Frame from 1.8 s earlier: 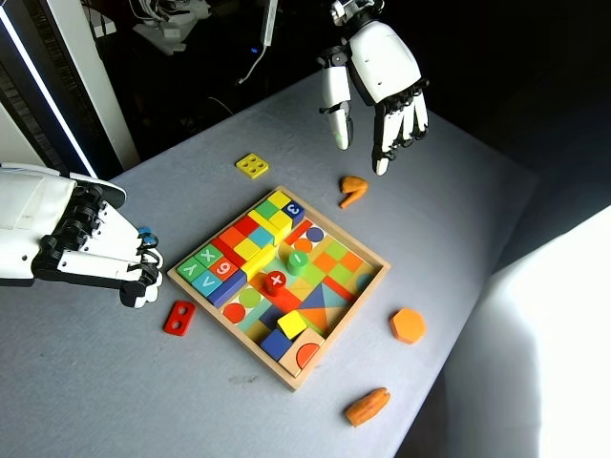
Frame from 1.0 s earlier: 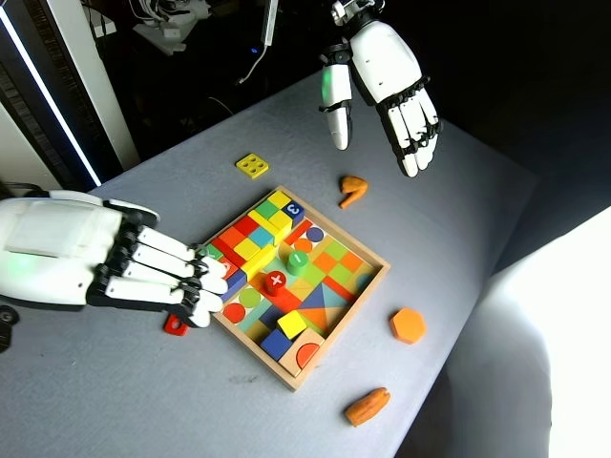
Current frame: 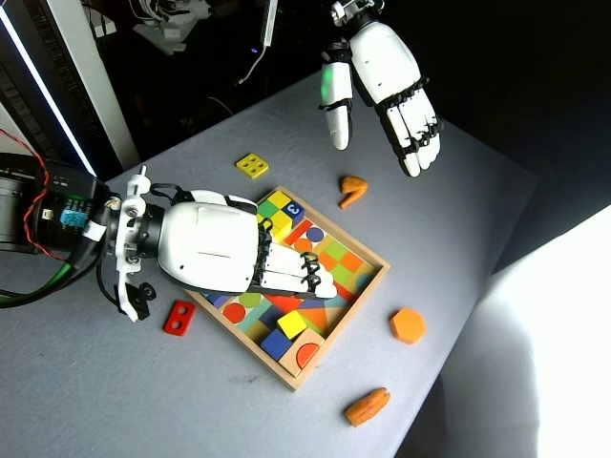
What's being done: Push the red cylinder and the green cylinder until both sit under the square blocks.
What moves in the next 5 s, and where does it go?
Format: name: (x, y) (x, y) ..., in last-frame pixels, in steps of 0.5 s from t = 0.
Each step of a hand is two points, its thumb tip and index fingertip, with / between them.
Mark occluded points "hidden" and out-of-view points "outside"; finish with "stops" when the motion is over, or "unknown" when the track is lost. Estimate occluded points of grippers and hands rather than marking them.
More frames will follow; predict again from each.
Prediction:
left robot hand: (260, 215)/(327, 276) (258, 218)/(323, 282) (256, 219)/(319, 286) (252, 216)/(316, 285) (248, 214)/(313, 284) (247, 217)/(310, 287) (247, 222)/(308, 289) (246, 226)/(305, 292) (244, 224)/(303, 288) (245, 225)/(306, 293) (235, 230)/(293, 298)

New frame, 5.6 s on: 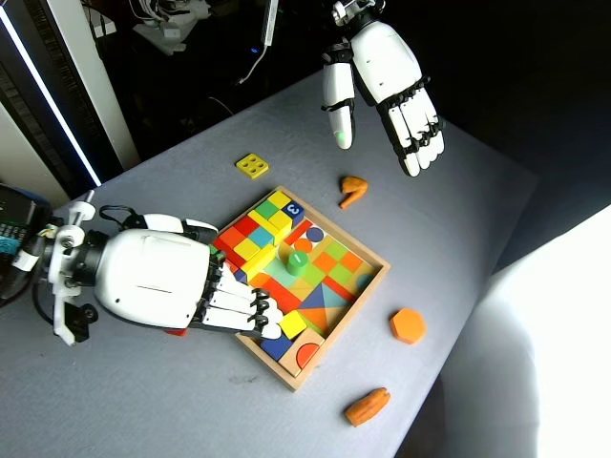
left robot hand: (218, 234)/(271, 302) (208, 238)/(263, 308) (215, 230)/(274, 299) (242, 219)/(303, 284) (277, 202)/(339, 260) (288, 200)/(351, 257) (286, 202)/(350, 260) (274, 207)/(338, 265) (258, 217)/(322, 278) (243, 227)/(307, 291) (227, 228)/(288, 289)

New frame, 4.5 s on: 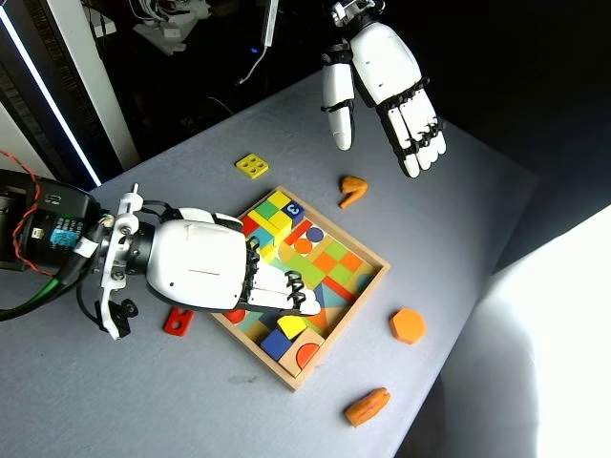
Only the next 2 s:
left robot hand: (243, 227)/(307, 291) (227, 228)/(288, 289) (224, 219)/(288, 280) (219, 204)/(288, 268) (209, 192)/(283, 260)

